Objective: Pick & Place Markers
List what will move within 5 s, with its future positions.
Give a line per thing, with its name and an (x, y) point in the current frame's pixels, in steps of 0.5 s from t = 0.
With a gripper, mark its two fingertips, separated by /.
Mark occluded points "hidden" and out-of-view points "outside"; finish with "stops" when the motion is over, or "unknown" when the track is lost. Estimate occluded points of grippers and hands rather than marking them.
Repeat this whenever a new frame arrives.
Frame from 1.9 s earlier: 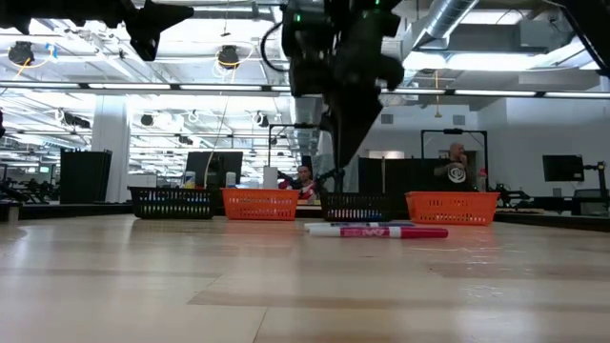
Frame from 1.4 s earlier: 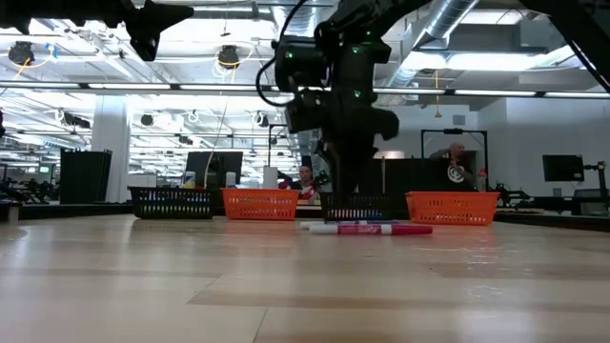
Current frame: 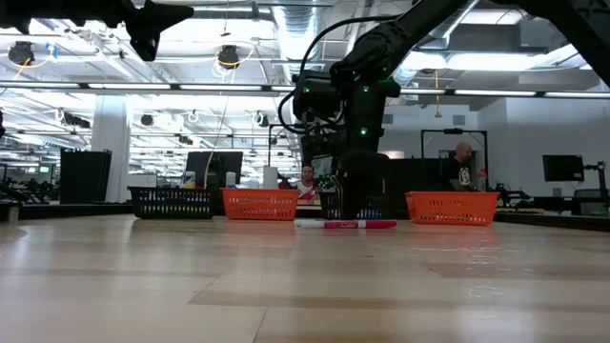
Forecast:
blue marker: (341, 223) (341, 213) (341, 204) (364, 153) (397, 96) (430, 101) (445, 136) (446, 157) (446, 177) (445, 189) hidden
robot's right gripper: (347, 234)/(346, 234) (346, 232)/(345, 232) (340, 213)/(340, 213) (362, 166)/(361, 166) (396, 98)/(396, 99) (434, 88)/(435, 88) (440, 144)/(440, 144) (442, 187)/(442, 187) (448, 193)/(449, 192) (443, 192)/(444, 192) (441, 192)/(443, 191)

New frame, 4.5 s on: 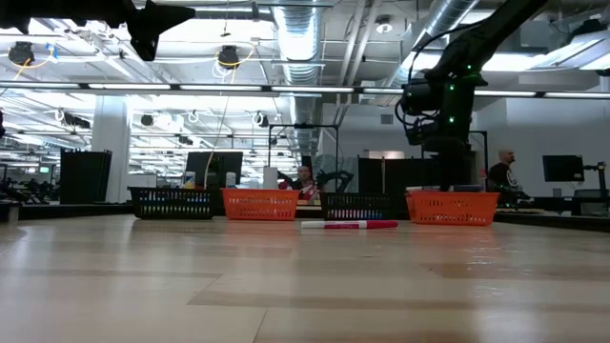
pink marker: (349, 225) (349, 225) (349, 225) (349, 225) (349, 225) (349, 225) (349, 225) (349, 225) (347, 205) (376, 131) (411, 140)
robot's left gripper: (195, 11)/outside (195, 10)/outside (195, 10)/outside (196, 11)/outside (203, 20)/outside (196, 4)/outside (167, 11)/outside (160, 45)/(140, 21) (159, 63)/(139, 40) stops
robot's right gripper: (443, 192)/(444, 192) (441, 192)/(443, 191) (406, 134)/(405, 141) (367, 164)/(365, 164) (347, 208)/(344, 206) (352, 225)/(348, 224) (359, 241)/(355, 239) (355, 237)/(355, 236) (349, 209)/(348, 209) (376, 136)/(376, 137) (420, 115)/(420, 115)

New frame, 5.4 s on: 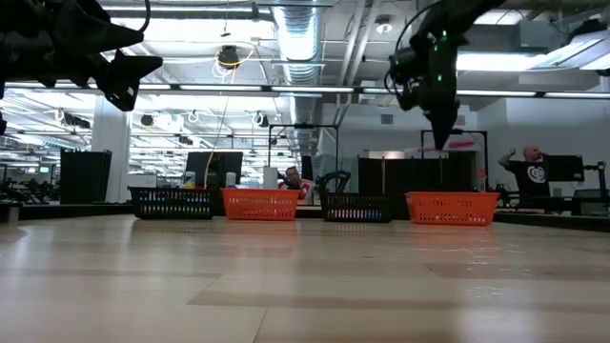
robot's left gripper: (161, 61)/(142, 38) (161, 60)/(142, 37) (161, 60)/(142, 37) (161, 60)/(142, 38) (161, 60)/(142, 38) (161, 58)/(142, 37) (161, 58)/(142, 37) (161, 58)/(142, 38) (162, 57)/(142, 40) (172, 65)/(158, 49) (167, 59)/(150, 40)
robot's right gripper: (439, 147)/(439, 148) (448, 193)/(449, 193) (441, 207)/(442, 207) (441, 209)/(442, 209) (437, 196)/(441, 196) (426, 87)/(429, 93) (463, 85)/(464, 98) (489, 61)/(482, 78) (485, 81)/(475, 95) (477, 86)/(468, 98) (474, 88)/(467, 100)

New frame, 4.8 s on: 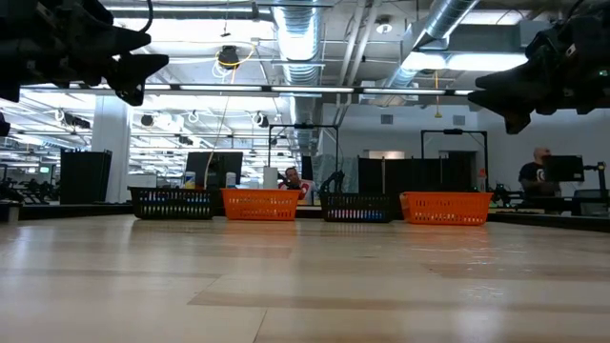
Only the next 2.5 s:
robot's left gripper: (167, 58)/(149, 40) (174, 62)/(160, 45) stops

